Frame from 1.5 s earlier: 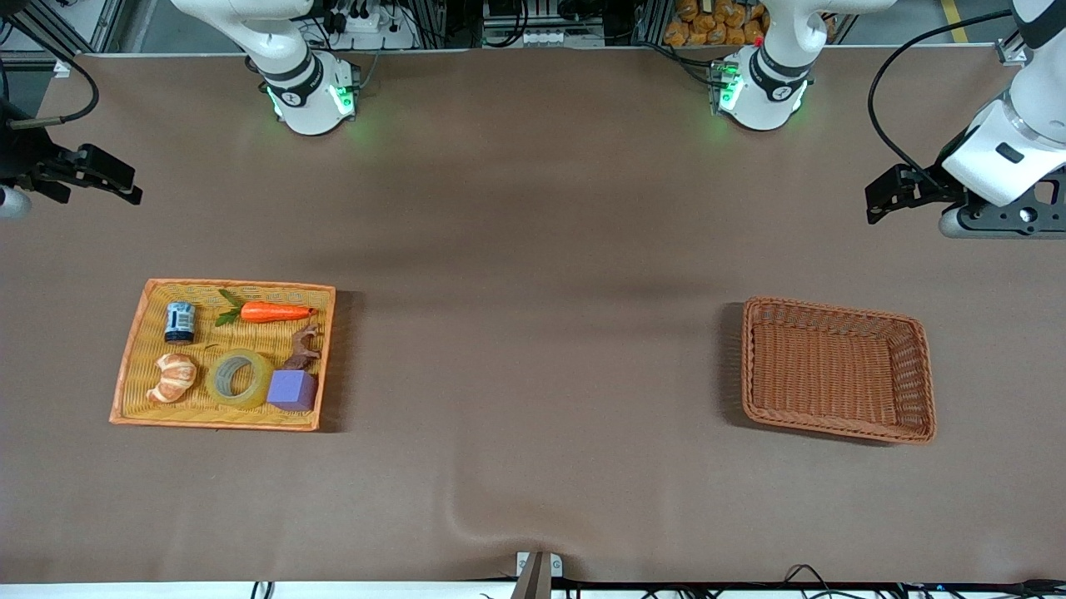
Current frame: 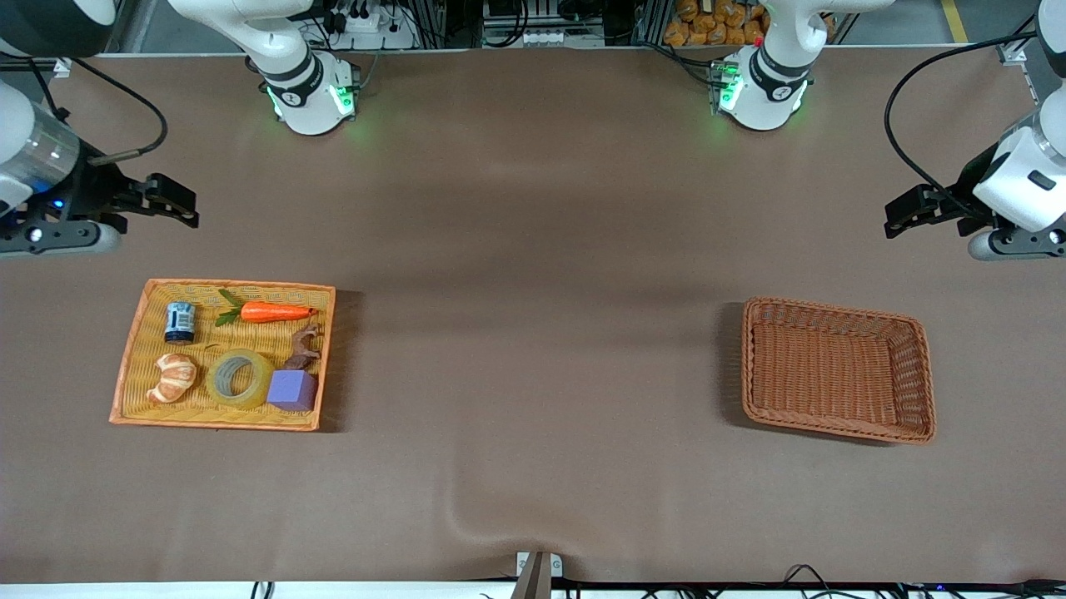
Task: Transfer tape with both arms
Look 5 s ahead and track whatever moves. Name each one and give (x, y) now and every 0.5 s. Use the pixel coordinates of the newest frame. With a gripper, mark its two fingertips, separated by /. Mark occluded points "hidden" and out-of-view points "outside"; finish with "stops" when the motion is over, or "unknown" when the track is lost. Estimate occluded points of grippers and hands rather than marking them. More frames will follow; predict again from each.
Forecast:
yellow tape roll: (240, 379) (240, 379) (240, 379) (240, 379) (240, 379) (240, 379) (240, 379) (240, 379) (274, 382) (340, 386) (406, 391)
robot's left gripper: (890, 233)/(957, 230) (886, 236)/(953, 233) (888, 223)/(955, 221) (892, 210)/(960, 207) (889, 208)/(957, 205) (885, 209)/(952, 206) stops
robot's right gripper: (128, 227)/(194, 221) (194, 241)/(258, 228) (250, 285)/(306, 267) (214, 360)/(260, 339) (206, 396)/(245, 365) (236, 365)/(267, 335) (239, 378)/(269, 346) (255, 369)/(272, 351) (252, 358)/(260, 349) (252, 364)/(258, 352) (411, 363)/(411, 349)

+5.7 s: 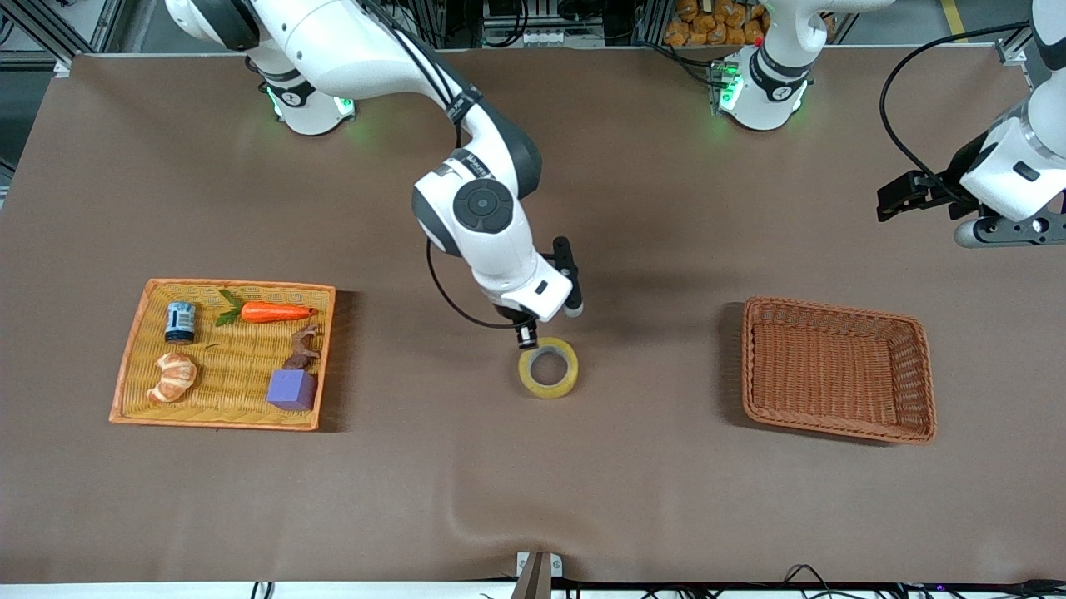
yellow tape roll: (548, 368) (533, 364) (533, 364) (533, 364) (533, 364) (532, 365) (626, 372) (775, 363) (833, 370) (844, 384) (844, 384)
robot's left gripper: (882, 216)/(948, 214) (858, 228)/(923, 228) (707, 299)/(764, 299) (562, 363)/(611, 368) (530, 362)/(572, 368) (543, 366)/(559, 368) (619, 382)/(631, 383) (806, 367)/(818, 368) (857, 370)/(869, 371) (858, 380)/(901, 384) (901, 342)/(965, 346)
robot's right gripper: (531, 344)/(527, 320) (422, 390)/(432, 337) (197, 392)/(236, 338) (71, 341)/(135, 299) (54, 278)/(127, 257) (65, 206)/(135, 203) (63, 206)/(131, 204) (57, 203)/(125, 201) (33, 201)/(102, 201) (31, 205)/(100, 206) (34, 210)/(102, 210)

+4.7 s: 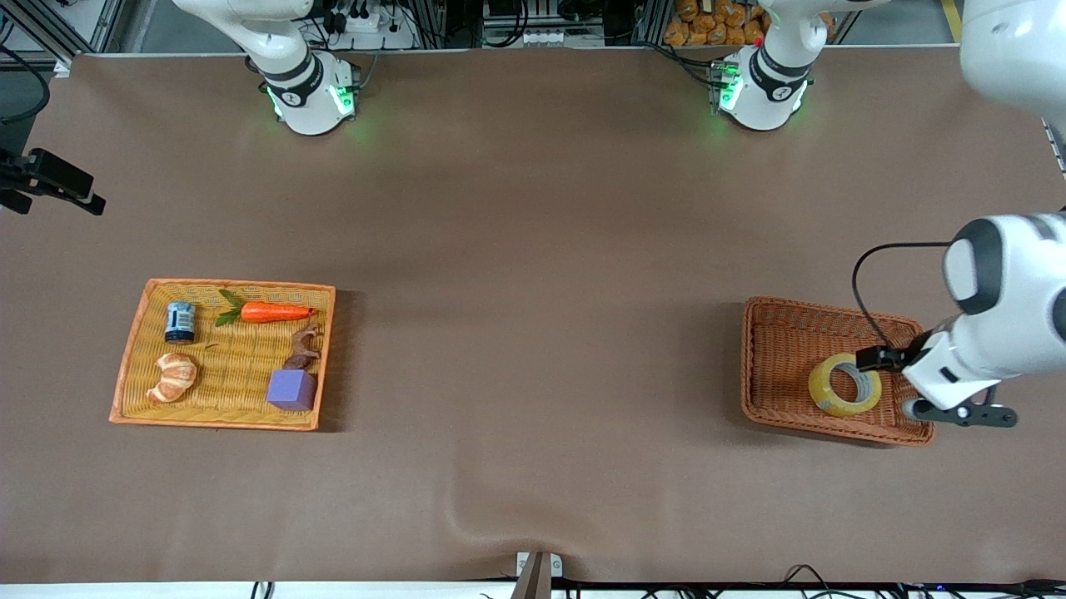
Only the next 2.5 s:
robot's left gripper: (865, 367)/(920, 372) (927, 312)/(996, 314) (954, 258)/(1028, 257) (949, 224)/(1023, 223) (950, 199)/(1022, 198) (946, 196)/(1018, 196)
robot's right gripper: (31, 208)/(100, 209) (35, 211)/(103, 212) (10, 210)/(77, 214) stops

